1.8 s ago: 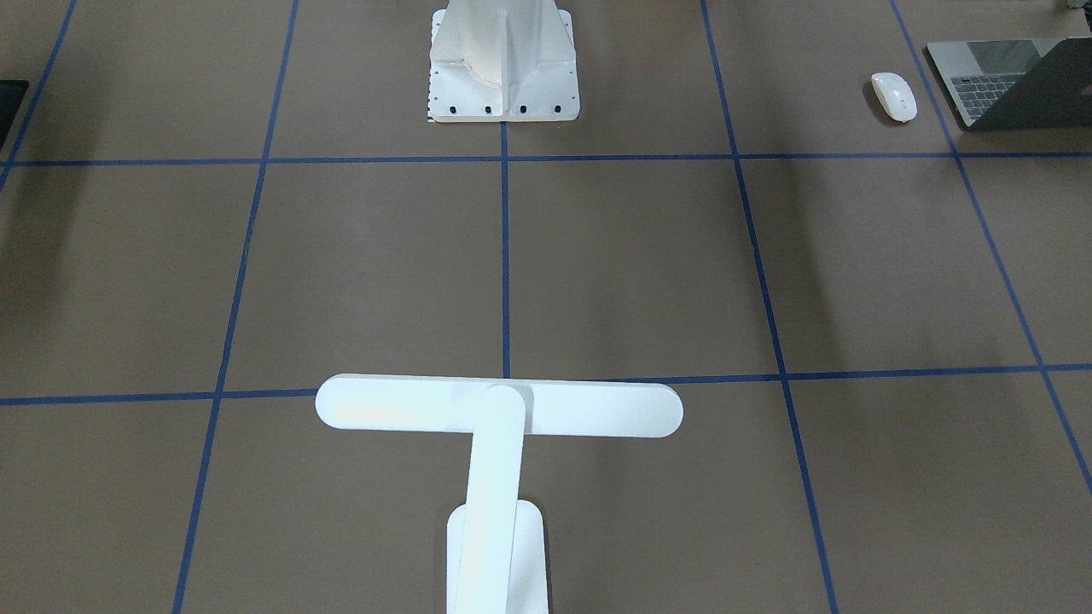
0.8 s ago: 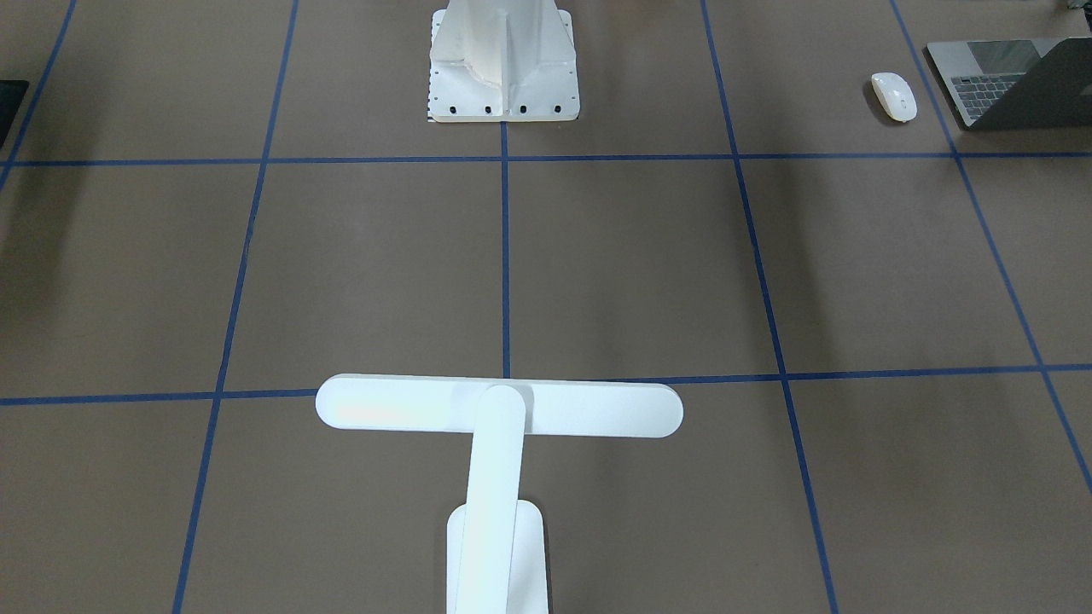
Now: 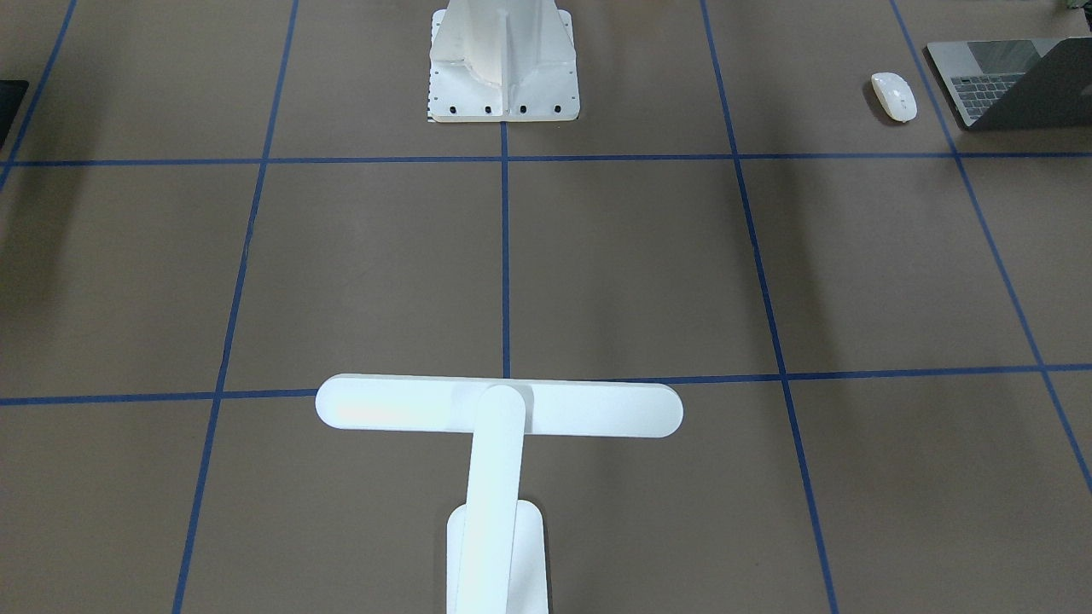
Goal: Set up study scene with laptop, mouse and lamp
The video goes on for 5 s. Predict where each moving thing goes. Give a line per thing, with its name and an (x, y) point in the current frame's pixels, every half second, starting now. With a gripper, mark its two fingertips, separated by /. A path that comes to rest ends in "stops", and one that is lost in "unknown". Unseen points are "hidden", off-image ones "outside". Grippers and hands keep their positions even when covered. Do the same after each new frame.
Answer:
grey laptop: (1020, 85) (1020, 85) (1020, 85) (1020, 85) (1020, 85) (1020, 85) (1020, 85) (1020, 85) (1025, 86) (1033, 108) (1042, 145)

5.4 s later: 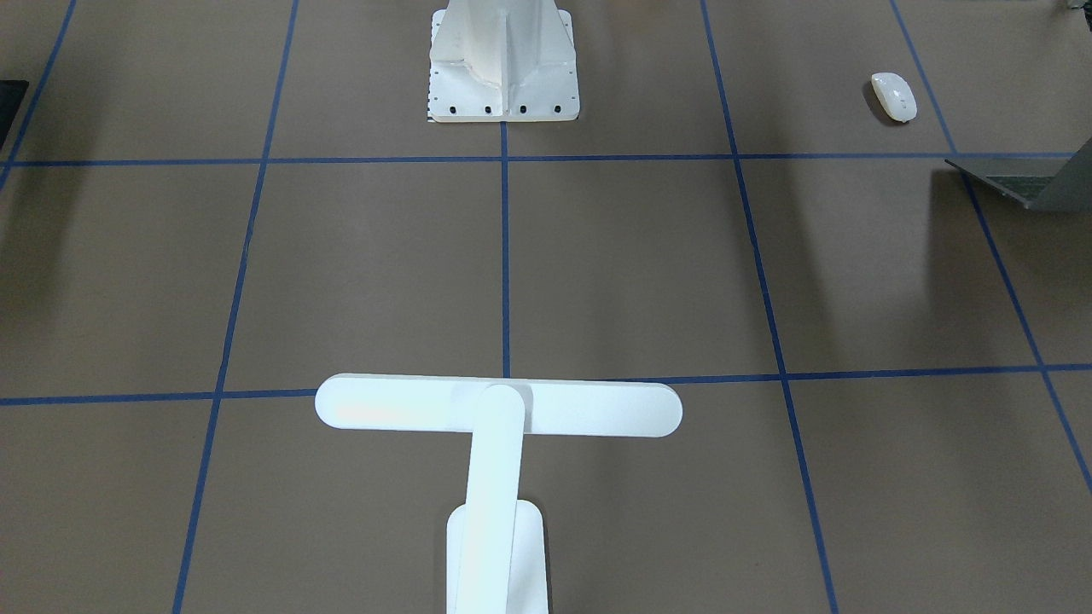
grey laptop: (1051, 179) (1031, 228) (1004, 275) (904, 295) (789, 313) (675, 330) (591, 343) (587, 345) stops
robot's left gripper: outside outside outside (999, 262)/(1001, 265) (800, 281)/(800, 284) (652, 299)/(652, 302) (602, 345)/(603, 348) (599, 363)/(599, 366) (600, 361)/(602, 382) (608, 312)/(611, 379) (708, 230)/(697, 279)

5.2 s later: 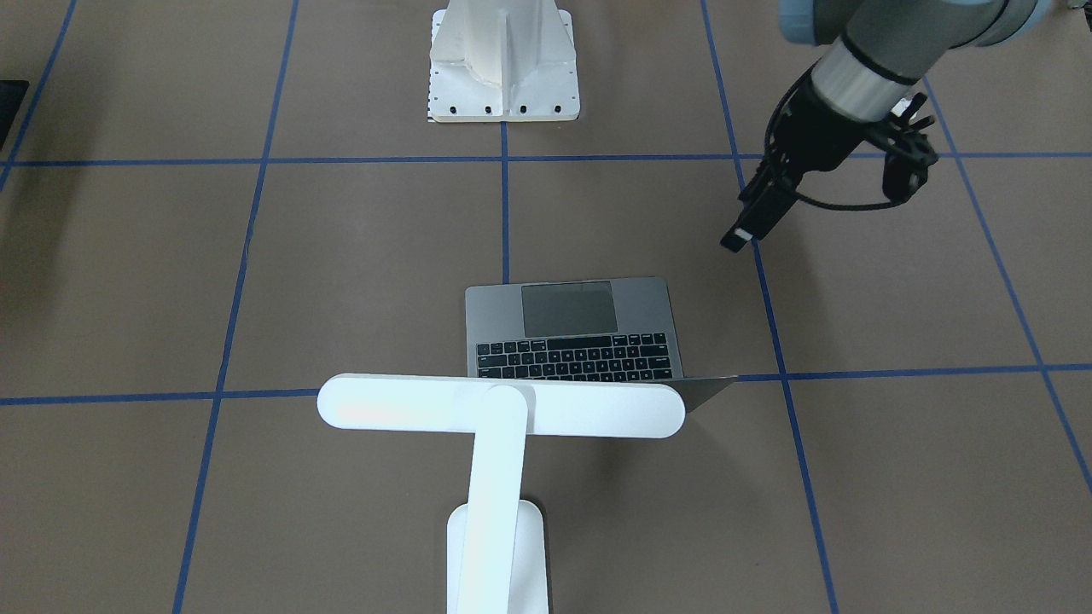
robot's left gripper: (756, 199)/(738, 239) (904, 140)/(866, 160) (1071, 115)/(1021, 121) outside/(1066, 123) outside stops

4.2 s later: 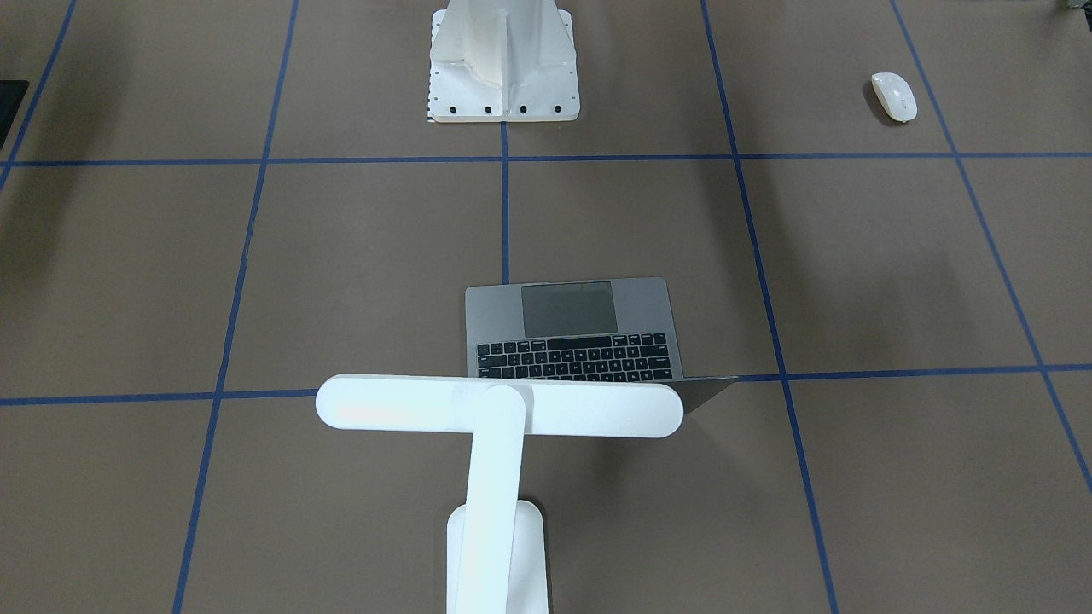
black mouse pad: (9, 106) (9, 106) (9, 106) (9, 106) (9, 105) (9, 102) (10, 100) (11, 98) (12, 97) (13, 107) (17, 127)

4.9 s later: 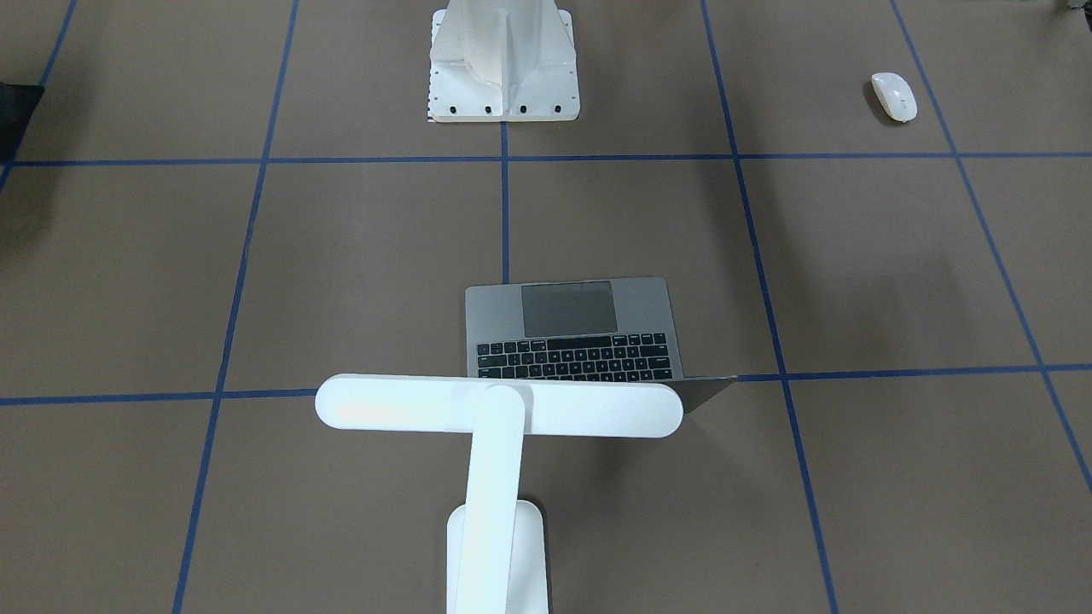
black mouse pad: (14, 116) (33, 176) (53, 236) (98, 272) (165, 290) (232, 307) (269, 321) (299, 333) (329, 346) stops
robot's right gripper: outside outside outside (90, 241)/(90, 241) (206, 253)/(206, 252) (235, 304)/(235, 304) (243, 354)/(243, 354) (315, 366)/(315, 366) (362, 374)/(362, 373) (372, 385)/(370, 352) (340, 382)/(319, 330)

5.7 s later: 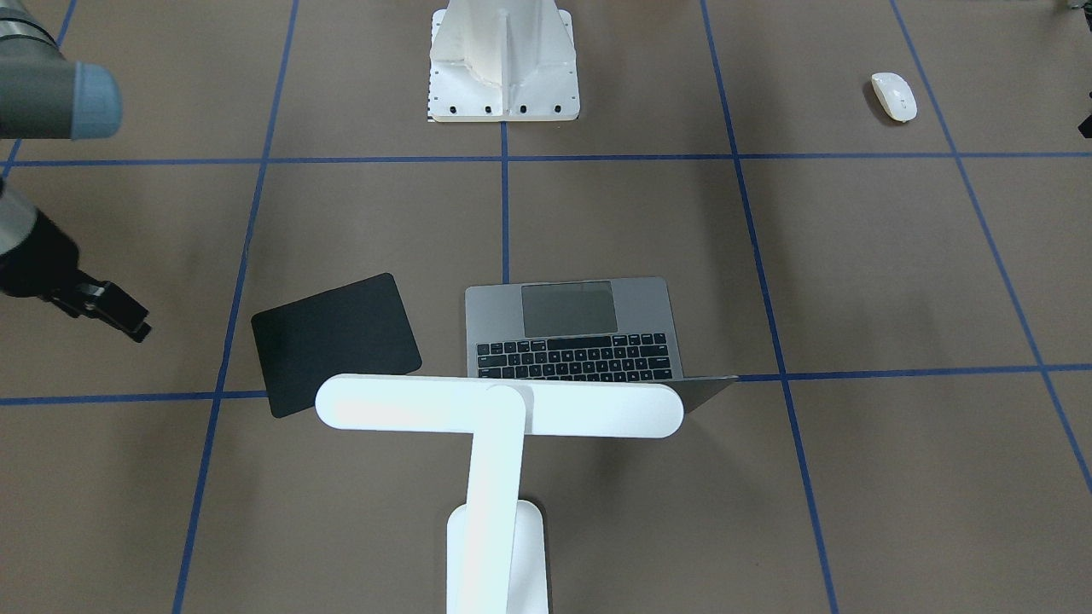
robot's left gripper: outside/(1086, 134) outside/(1050, 132) (1079, 127)/(1025, 115) (1055, 103)/(1003, 98) (1019, 110)/(967, 110) (953, 112)/(906, 111) (918, 93)/(873, 95) (918, 88)/(873, 91) (918, 89)/(873, 91) (911, 90)/(874, 91) (902, 88)/(872, 89)
robot's right gripper: (150, 337)/(91, 315) outside outside outside stops

